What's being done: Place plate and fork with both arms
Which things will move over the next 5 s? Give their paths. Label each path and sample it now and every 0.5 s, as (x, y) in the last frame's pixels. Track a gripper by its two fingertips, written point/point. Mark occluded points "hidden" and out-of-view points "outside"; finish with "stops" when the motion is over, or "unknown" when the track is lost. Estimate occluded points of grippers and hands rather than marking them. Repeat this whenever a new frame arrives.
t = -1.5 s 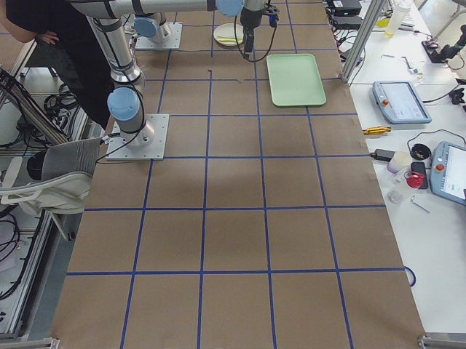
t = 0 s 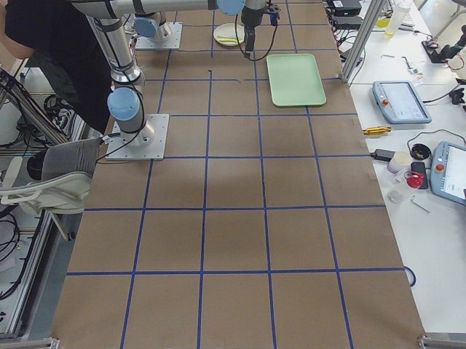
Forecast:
robot's left gripper: outside/(247, 2) outside/(247, 3) outside/(246, 4) outside/(248, 1) outside/(247, 1) (238, 10)/(238, 15) (233, 21)/(233, 25) (232, 24)/(231, 27) (233, 24)/(233, 25) (243, 14)/(243, 14) (266, 15)/(266, 15)

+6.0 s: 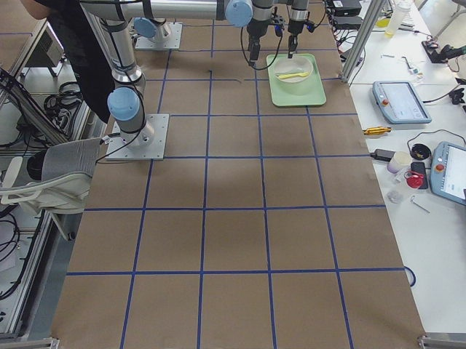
yellow plastic fork: (293, 75) (292, 78) (292, 81) stops
robot's left gripper: (289, 58)/(289, 58) (288, 64)/(289, 64) (288, 44)/(290, 50) (276, 21)/(277, 28) (272, 18)/(273, 25) stops
robot's right gripper: (250, 52)/(251, 66) (252, 52)/(253, 66) (273, 56)/(275, 69) (294, 66)/(296, 75) (295, 74)/(296, 81) (290, 78)/(292, 84) (289, 80)/(290, 85) stops

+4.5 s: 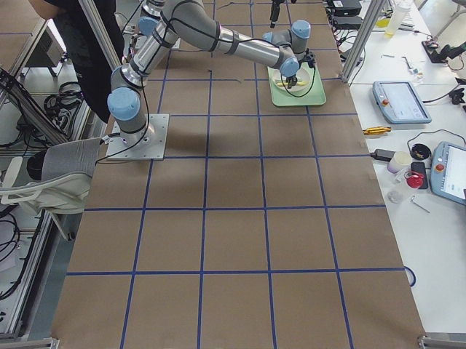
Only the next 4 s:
yellow plastic fork: (291, 84) (291, 84) (291, 84) (291, 83) (293, 88) (296, 94) (297, 98) stops
robot's left gripper: (270, 21)/(271, 28) (270, 20)/(271, 27) (270, 20)/(271, 27) (270, 20)/(271, 27) (271, 20)/(272, 27) (270, 21)/(271, 28) (270, 21)/(271, 28) (270, 18)/(271, 25) (263, 3)/(264, 12)
robot's right gripper: (288, 82)/(289, 88) (288, 82)/(290, 88) (288, 83)/(289, 88) (288, 84)/(289, 85) (296, 79)/(297, 80) (296, 90)/(296, 91) (293, 92)/(294, 95) (292, 75)/(295, 88) (275, 56)/(278, 70)

